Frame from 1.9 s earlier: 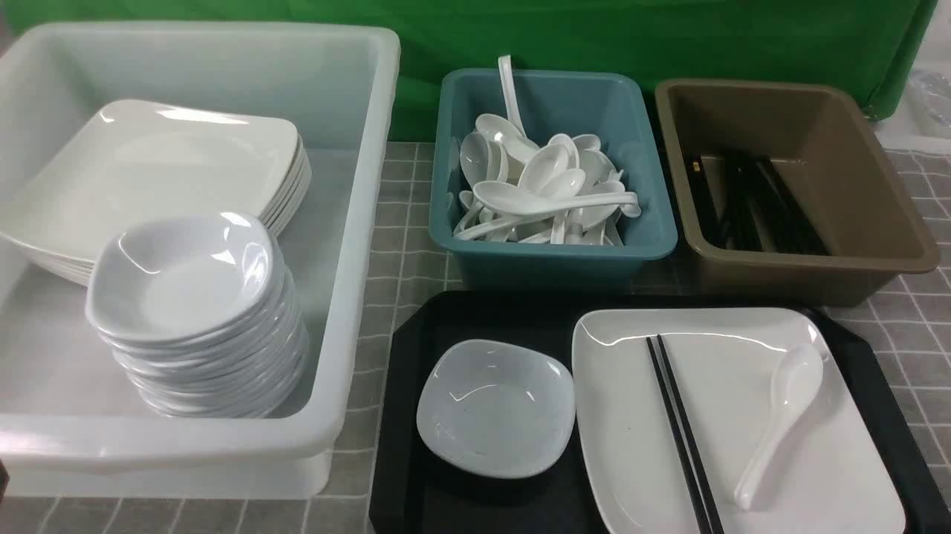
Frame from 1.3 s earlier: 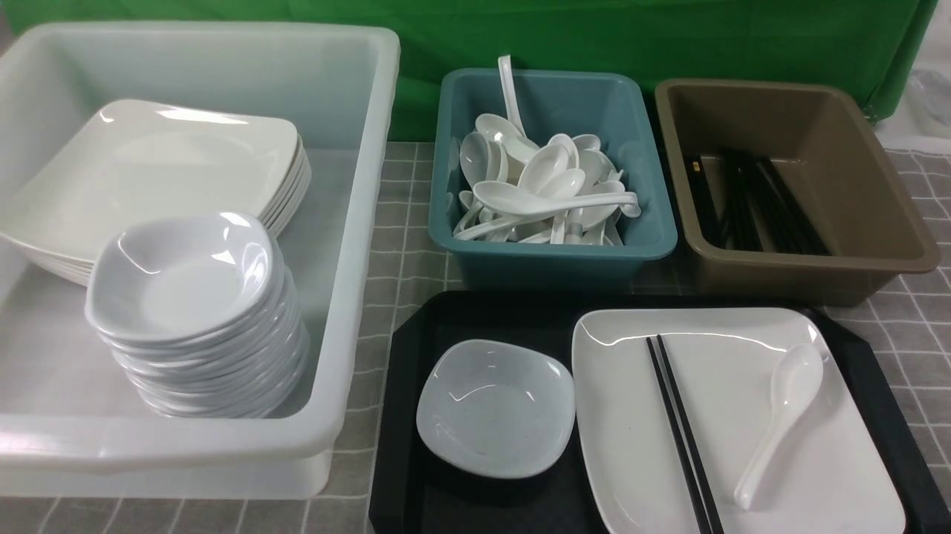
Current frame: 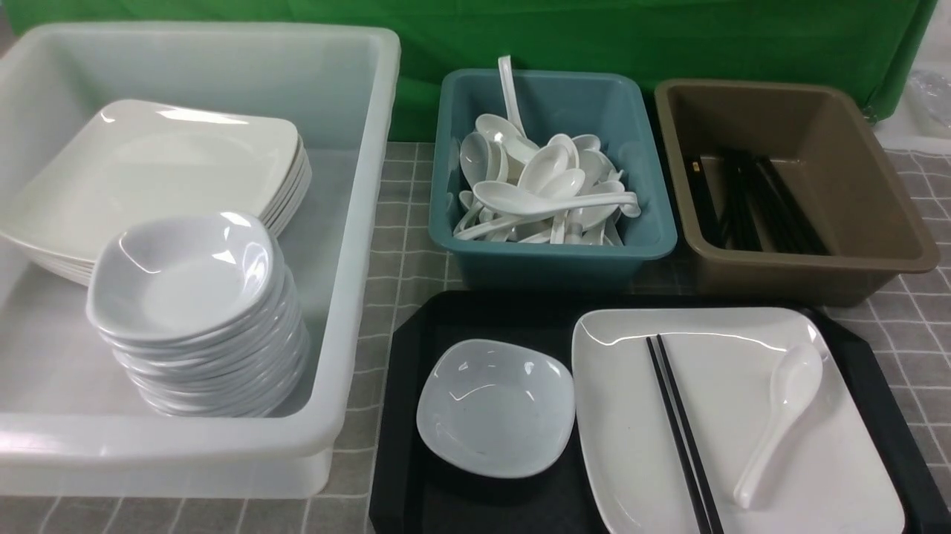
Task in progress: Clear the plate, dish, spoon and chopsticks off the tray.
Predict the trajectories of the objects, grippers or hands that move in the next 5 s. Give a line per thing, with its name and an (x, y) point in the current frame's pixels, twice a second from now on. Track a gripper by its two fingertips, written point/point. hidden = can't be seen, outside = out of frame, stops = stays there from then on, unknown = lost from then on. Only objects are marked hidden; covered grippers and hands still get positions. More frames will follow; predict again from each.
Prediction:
black chopsticks: (685, 439) (685, 439) (685, 439) (685, 439) (696, 430) (715, 415) (746, 276) (778, 100) (764, 199) stops
robot's left gripper: outside outside (171, 295)/(171, 295) (374, 398)/(374, 398) (436, 347)/(436, 347) (428, 327)/(428, 327) (441, 306)/(441, 306) (450, 294)/(450, 295) (450, 293)/(450, 293) (446, 287)/(446, 287) (441, 290)/(441, 290)
robot's right gripper: outside outside (857, 374)/(859, 373) (746, 409)/(777, 400) (670, 439)/(727, 418) (683, 457)/(697, 451) (749, 124)/(765, 123) (760, 67)/(774, 68) (724, 185)/(770, 188) (786, 292)/(829, 293) (744, 436)/(793, 440)

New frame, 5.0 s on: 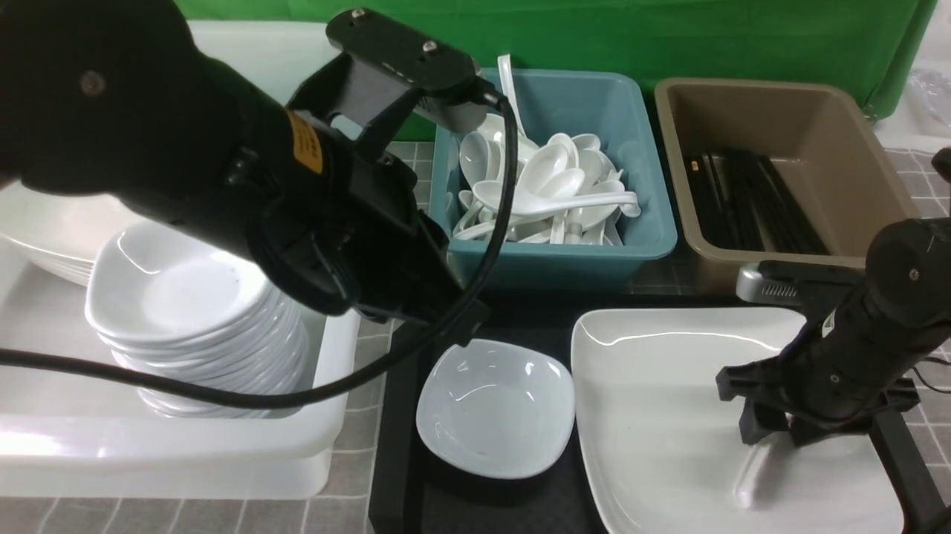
white soup spoon: (783, 417) (666, 264) (567, 145) (547, 160) (547, 160) (547, 160) (547, 160) (547, 160) hidden (547, 160) (547, 160)
small white dish: (496, 409) (496, 409) (496, 409) (496, 409) (496, 409) (495, 408) (497, 407) (503, 403) (522, 321) (346, 151) (165, 205)
robot's left gripper: (441, 290)/(441, 290) (438, 281)/(438, 281) (441, 271)/(441, 271) (479, 305)/(479, 305) (497, 343)/(502, 347) (447, 332)/(492, 362) (451, 358)/(492, 382) (455, 367)/(474, 378) (489, 254)/(493, 255) (300, 77)/(304, 78) (69, 242)/(73, 239)
robot's right gripper: (744, 436)/(793, 440) (691, 210)/(701, 210) (585, 129)/(629, 134) (793, 69)/(798, 69) outside outside outside outside outside outside outside

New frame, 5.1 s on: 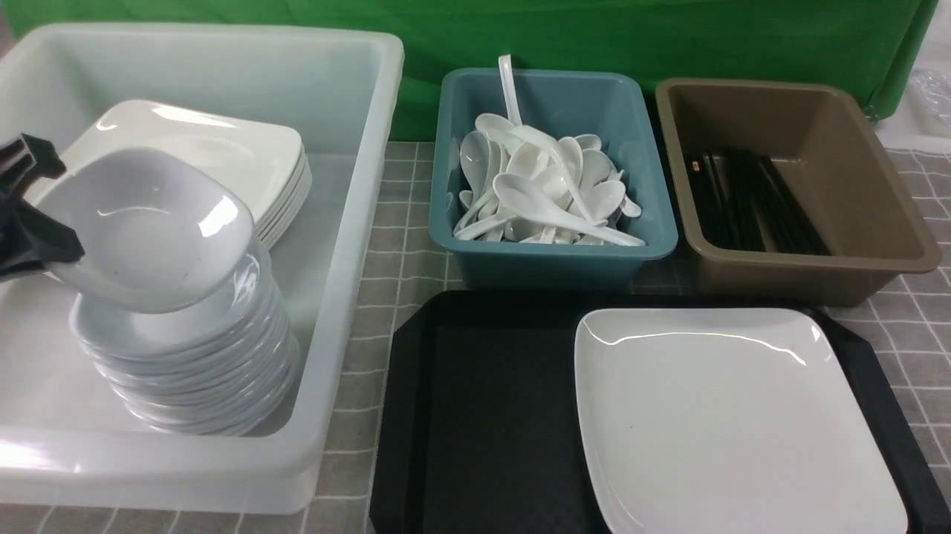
small white dish: (144, 230) (168, 283) stops
white square plate: (730, 427) (730, 427) (730, 427) (730, 427) (745, 427) (754, 425) (714, 417) (669, 403) (623, 388) (594, 369) (588, 341)
robot's left gripper: (64, 246)/(68, 243) outside/(35, 248) (338, 203)/(340, 203) (575, 428)/(596, 443) (576, 472)/(643, 496) (625, 478)/(636, 479) (576, 372)/(580, 372) (539, 350)/(542, 350) (514, 312)/(517, 313) (501, 273)/(505, 274) (501, 232)/(505, 233)

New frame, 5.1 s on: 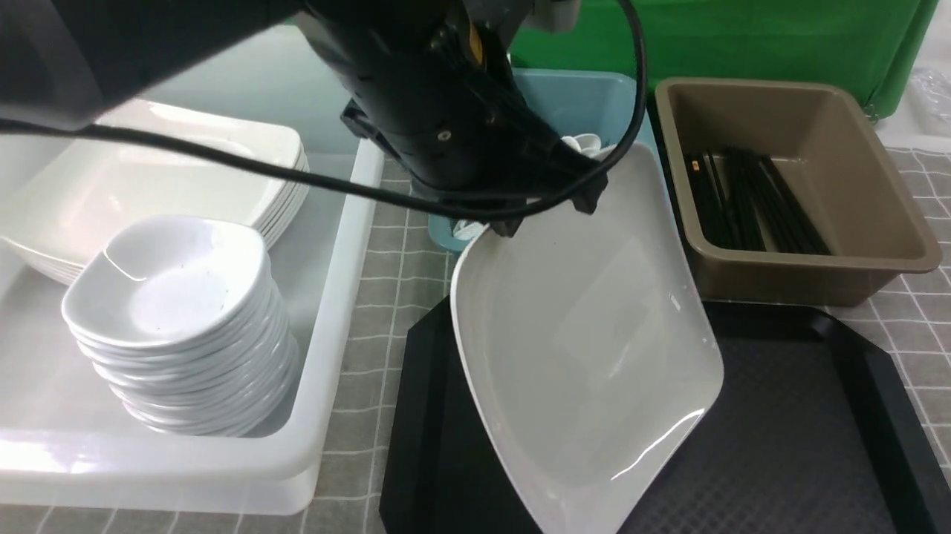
white square plate: (587, 335) (503, 186) (305, 7) (131, 20) (107, 92) (119, 139) (126, 144) (145, 170) (153, 181) stops
robot's left gripper: (506, 214)/(510, 216) (441, 63)/(445, 64) outside outside outside outside outside outside/(16, 109) outside outside outside

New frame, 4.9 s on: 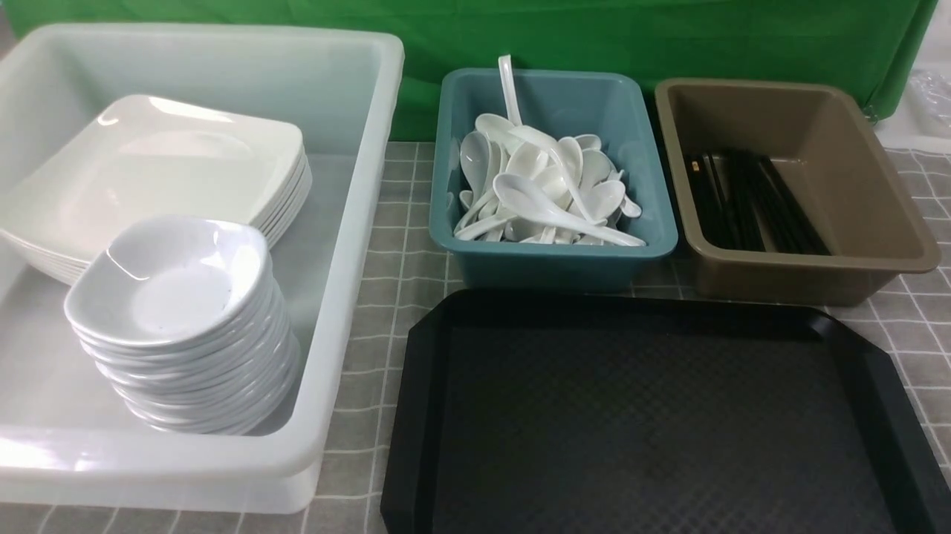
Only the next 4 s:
robot's left gripper: outside outside outside outside (1, 473)/(2, 473) stops

